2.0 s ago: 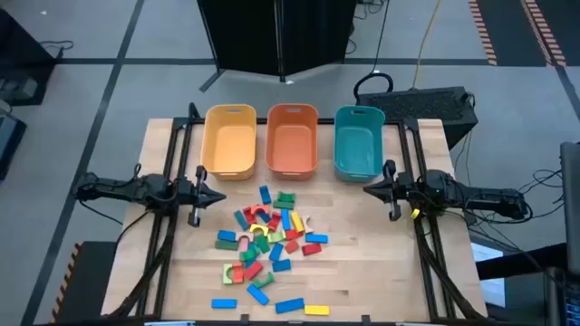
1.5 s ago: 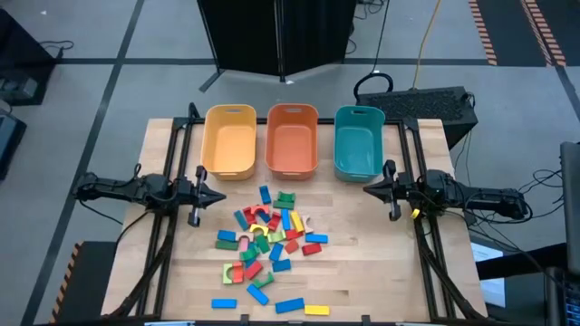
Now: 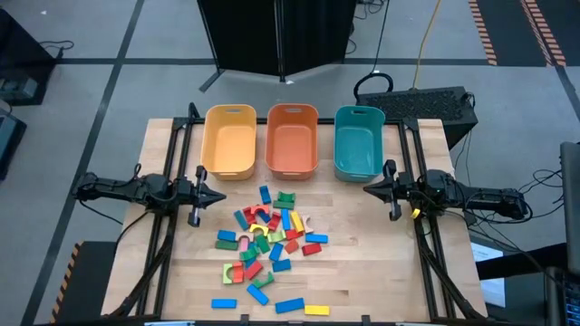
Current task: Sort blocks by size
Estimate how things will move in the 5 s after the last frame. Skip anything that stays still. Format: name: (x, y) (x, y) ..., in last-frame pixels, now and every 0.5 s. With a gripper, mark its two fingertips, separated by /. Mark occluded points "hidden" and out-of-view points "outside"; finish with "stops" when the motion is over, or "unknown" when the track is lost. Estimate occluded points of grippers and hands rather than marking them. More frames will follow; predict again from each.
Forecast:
robot's left gripper: (227, 198)/(226, 198) (226, 197)/(226, 197) (227, 184)/(227, 187) (227, 177)/(227, 182) (238, 174)/(239, 179) (238, 175)/(239, 179) (234, 163)/(235, 167) (235, 171)/(236, 175) (237, 189)/(237, 193) (243, 196)/(243, 205) (252, 201)/(252, 210)
robot's right gripper: (363, 189)/(363, 189) (365, 181)/(365, 181) (366, 174)/(366, 170) (359, 174)/(361, 165) (347, 167)/(350, 157) (323, 164)/(327, 154) (310, 158)/(313, 148) (304, 165)/(307, 155) (293, 184)/(295, 175) (297, 193)/(299, 184) (300, 196)/(302, 186)

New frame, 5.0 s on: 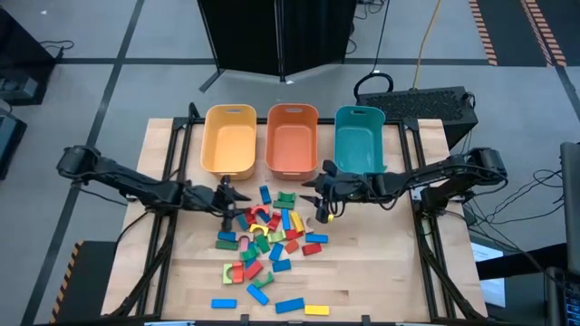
red-orange arch block: (259, 209) (259, 209) (259, 209) (259, 208) (258, 198) (257, 187) (254, 175) (242, 157) (232, 143) hidden (229, 164)
robot's left gripper: (252, 201)/(252, 210) (258, 203)/(259, 212) (260, 205)/(261, 214) (257, 204)/(259, 212) (258, 204)/(259, 211) (262, 198)/(264, 205) (246, 163)/(249, 170) (227, 142)/(232, 147) (223, 144)/(228, 148) (223, 143)/(231, 150) (224, 137)/(232, 146)

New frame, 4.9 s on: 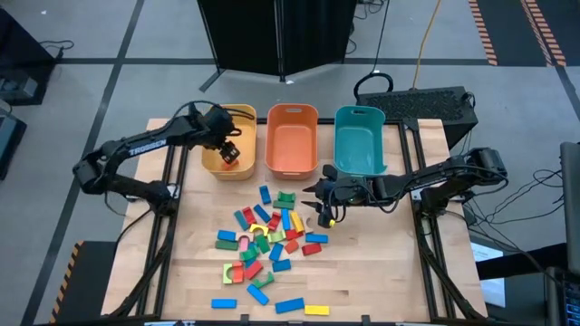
green arch block: (286, 197) (286, 197) (286, 197) (286, 197) (286, 197) (286, 197) (287, 196) (287, 194) (280, 184) (263, 168) (242, 152)
robot's left gripper: (223, 138)/(232, 147) (238, 151)/(242, 164) (261, 173)/(261, 187) (274, 187)/(273, 200) (278, 191)/(277, 204) (281, 190)/(280, 202) (280, 191)/(280, 199) (281, 191)/(282, 197) (275, 178)/(276, 185) (253, 167)/(256, 173) (233, 152)/(237, 158)
robot's right gripper: (302, 201)/(303, 192) (302, 201)/(303, 192) (301, 202)/(303, 192) (306, 202)/(308, 192) (313, 203)/(315, 193) (320, 205)/(322, 195) (320, 205)/(321, 195) (318, 212)/(320, 203) (313, 217)/(316, 209) stops

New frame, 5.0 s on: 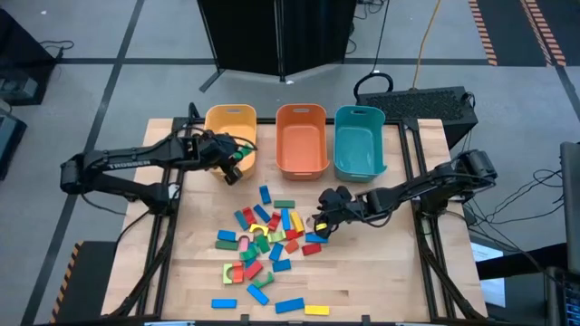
green arch block: (242, 152) (231, 148) (225, 147) (229, 149) (234, 149) (240, 149) stops
natural wood arch block: (306, 225) (306, 225) (306, 225) (306, 225) (306, 225) (306, 225) (306, 224) (307, 224) (307, 224) (304, 218) (301, 208)
robot's left gripper: (233, 152)/(237, 158) (220, 145)/(225, 150) (213, 151)/(218, 156) (220, 152)/(225, 156) (225, 152)/(230, 156) (226, 148)/(235, 156) (236, 155)/(243, 165) (254, 171)/(258, 184) (262, 185)/(264, 199) (274, 195)/(279, 207) (285, 196)/(290, 207)
robot's right gripper: (312, 216)/(317, 209) (313, 218)/(317, 211) (314, 224)/(318, 217) (314, 224)/(317, 216) (313, 222)/(318, 215) (311, 225)/(317, 216) (309, 236)/(312, 224) (310, 231)/(311, 225) (308, 231)/(308, 229) (305, 223)/(306, 221) (303, 213)/(303, 211)

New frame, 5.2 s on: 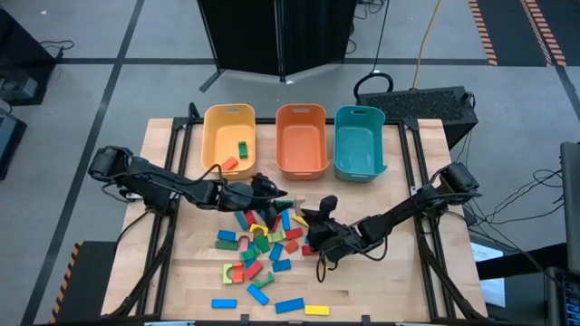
natural wood arch block: (300, 205) (299, 202) (296, 197) (295, 192) (295, 190) (291, 184) (273, 169) (255, 156) (242, 149) (232, 142) hidden
robot's left gripper: (287, 194)/(292, 204) (287, 191)/(294, 207) (290, 184)/(297, 199) (292, 185)/(297, 196) (294, 186)/(296, 193) (293, 183)/(295, 189) (272, 164)/(276, 170) (247, 150)/(252, 155) (235, 141)/(240, 145) (228, 139)/(234, 143) (229, 140)/(234, 143)
robot's right gripper: (302, 212)/(302, 211) (300, 208)/(301, 207) (297, 206)/(298, 205) (295, 202)/(296, 201) (295, 201)/(295, 200) (296, 202)/(300, 194) (301, 207)/(306, 197) (298, 208)/(303, 198) (295, 214)/(298, 204) (293, 218)/(296, 207) (291, 218)/(294, 207)

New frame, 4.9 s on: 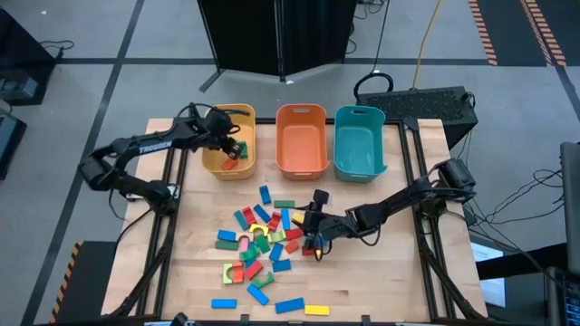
robot's left gripper: (228, 140)/(234, 144) (228, 138)/(236, 144) (226, 141)/(234, 146) (230, 144)/(238, 149) (228, 139)/(234, 144) (232, 141)/(238, 145) (233, 140)/(239, 144) (239, 149)/(244, 155) (247, 169)/(249, 177) (254, 184)/(253, 196) (270, 191)/(267, 210)
robot's right gripper: (292, 220)/(294, 209) (291, 217)/(294, 206) (291, 236)/(290, 225) (280, 226)/(279, 215) (276, 216)/(276, 206) (278, 217)/(278, 210) (278, 214)/(278, 211) (277, 210)/(278, 208) (279, 211)/(279, 209) (279, 213)/(278, 212) (291, 208)/(291, 207)

